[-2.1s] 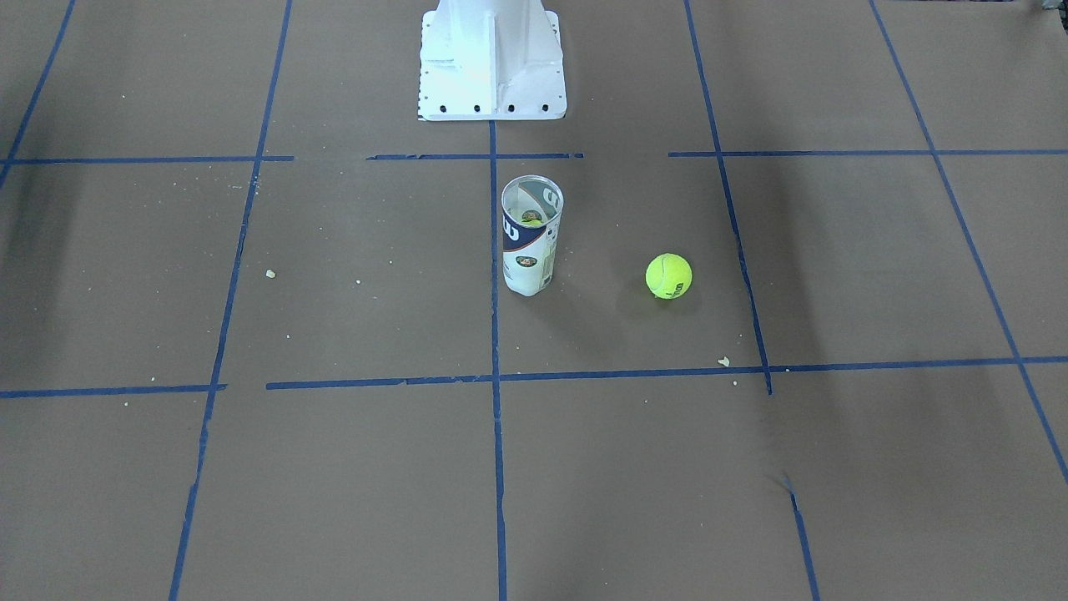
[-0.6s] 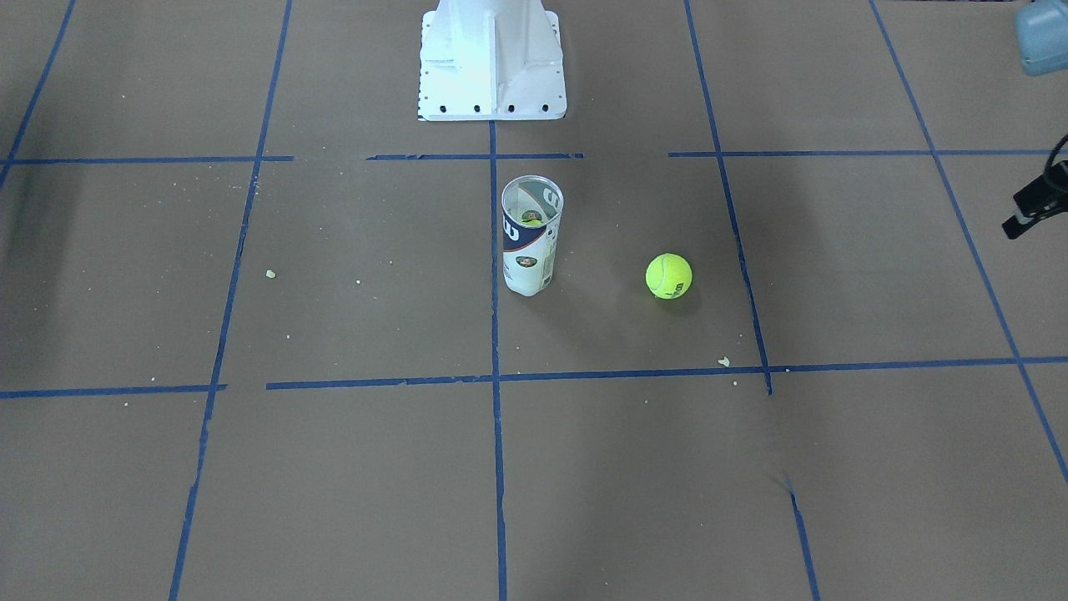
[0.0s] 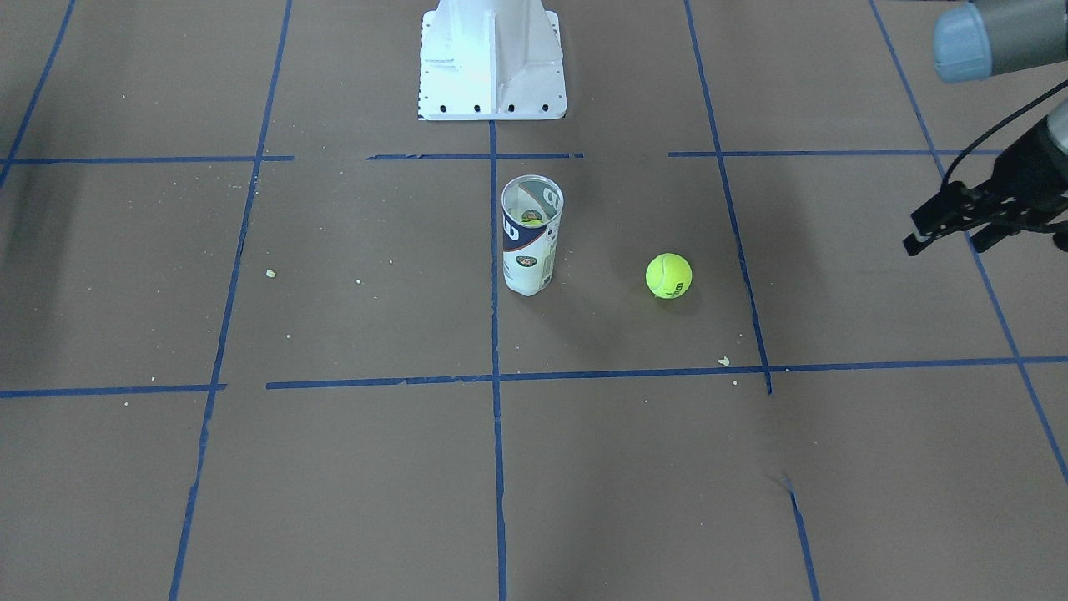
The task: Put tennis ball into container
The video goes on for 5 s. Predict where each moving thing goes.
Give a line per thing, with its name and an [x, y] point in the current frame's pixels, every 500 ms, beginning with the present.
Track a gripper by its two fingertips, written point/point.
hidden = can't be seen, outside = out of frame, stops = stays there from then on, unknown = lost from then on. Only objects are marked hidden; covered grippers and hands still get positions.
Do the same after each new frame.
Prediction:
yellow tennis ball: [669, 275] [669, 275] [669, 275] [669, 275] [669, 275] [669, 275] [671, 267] [675, 246] [654, 218] [625, 187] [597, 166]
black robot gripper: [978, 249]/[1061, 247] [809, 261]/[878, 262] [647, 272]/[702, 276] [647, 274]/[701, 279] [647, 276]/[698, 281] [646, 279]/[694, 283] [648, 270]/[694, 273] [653, 245]/[698, 246] [631, 216]/[680, 214] [601, 185]/[654, 182] [571, 164]/[629, 159]

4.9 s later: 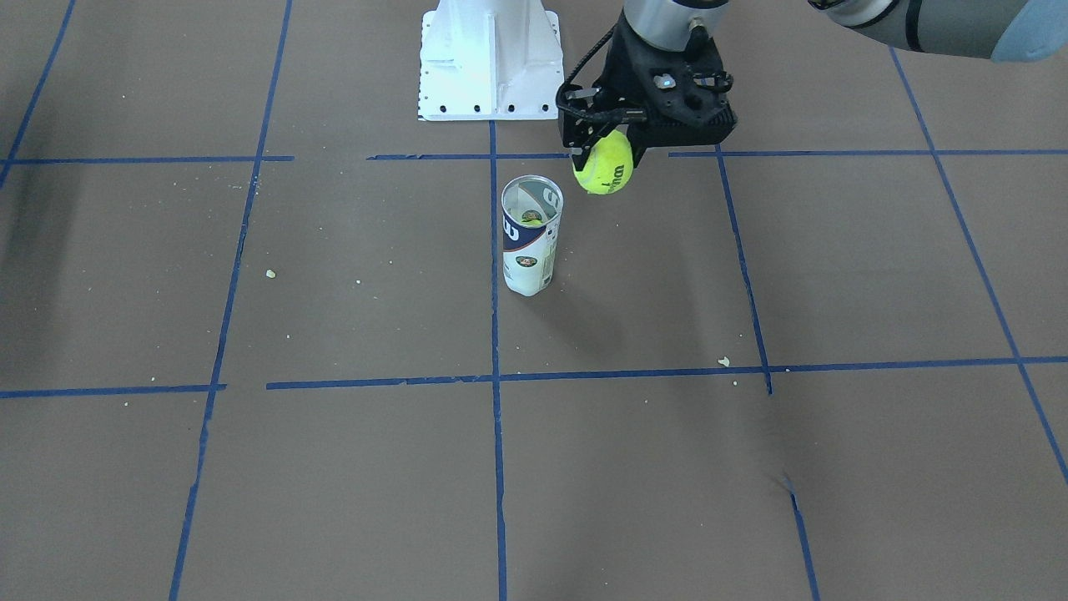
yellow tennis ball: [602, 164] [578, 175] [553, 186] [536, 201] [531, 212] stops
black robot gripper: [577, 162]/[634, 157] [551, 169]/[610, 166] [526, 177]/[586, 176] [510, 178]/[578, 179] [588, 192]/[654, 193] [805, 235]/[848, 235] [1023, 279]/[1041, 278] outside outside outside outside

